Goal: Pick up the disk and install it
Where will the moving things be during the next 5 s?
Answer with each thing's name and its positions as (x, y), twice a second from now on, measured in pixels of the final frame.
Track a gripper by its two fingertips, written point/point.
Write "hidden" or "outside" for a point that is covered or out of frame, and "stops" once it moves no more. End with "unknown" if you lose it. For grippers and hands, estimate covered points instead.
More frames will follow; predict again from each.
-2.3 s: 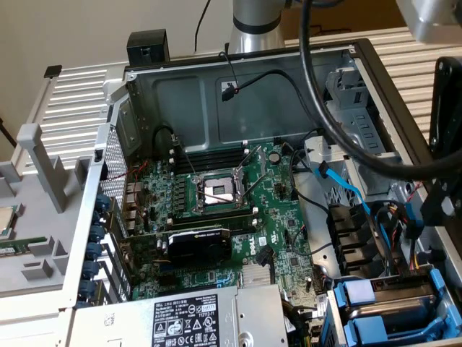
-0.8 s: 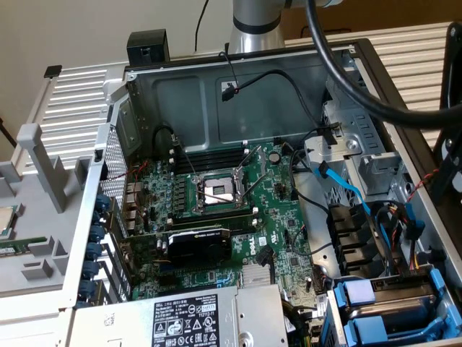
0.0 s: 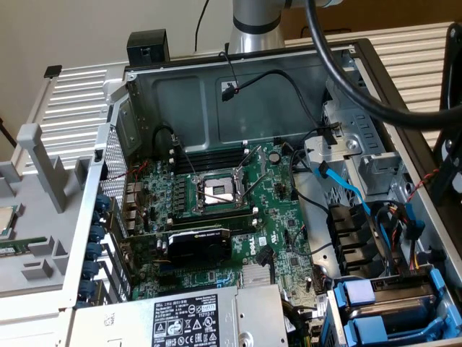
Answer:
black robot gripper: (432, 195)/(437, 203) (430, 191)/(438, 208) (429, 187)/(440, 212) (428, 180)/(444, 221) (427, 178)/(445, 223) (427, 179)/(445, 223) (425, 183)/(442, 227) (422, 188)/(438, 232) (419, 194)/(435, 238) (415, 197)/(430, 240) (411, 200)/(426, 242)

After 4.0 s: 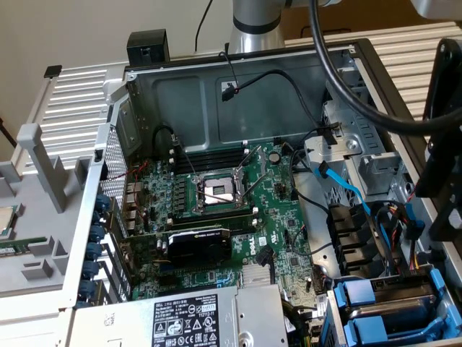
black robot gripper: (419, 194)/(435, 238) (415, 197)/(430, 240) (411, 200)/(426, 242) (407, 203)/(422, 245) (405, 207)/(419, 247) (404, 209)/(418, 249) (404, 212)/(416, 248) (403, 217)/(414, 246) (403, 221)/(412, 244) (404, 225)/(411, 243) (404, 228)/(409, 241)

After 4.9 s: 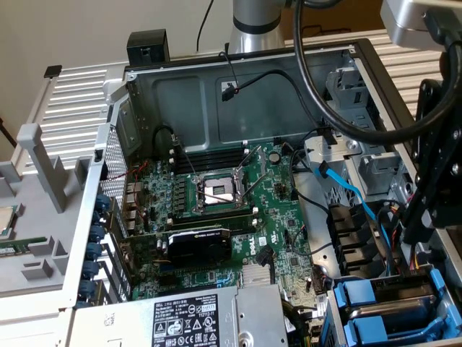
black robot gripper: (404, 228)/(409, 241) (404, 227)/(409, 239) (404, 225)/(409, 238) (404, 224)/(409, 236) (404, 223)/(409, 234) (403, 222)/(408, 233) (399, 222)/(405, 233) (396, 222)/(401, 233) (393, 222)/(398, 233) (392, 223)/(397, 234) (390, 225)/(396, 236)

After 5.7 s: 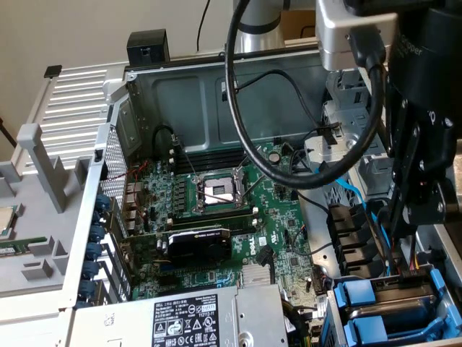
black robot gripper: (390, 226)/(396, 237) (392, 232)/(397, 243) (393, 236)/(398, 247) (393, 240)/(398, 251) (393, 249)/(398, 259) (392, 257)/(398, 268) (392, 263)/(397, 274) (392, 265)/(397, 276) (391, 267)/(396, 278) stops

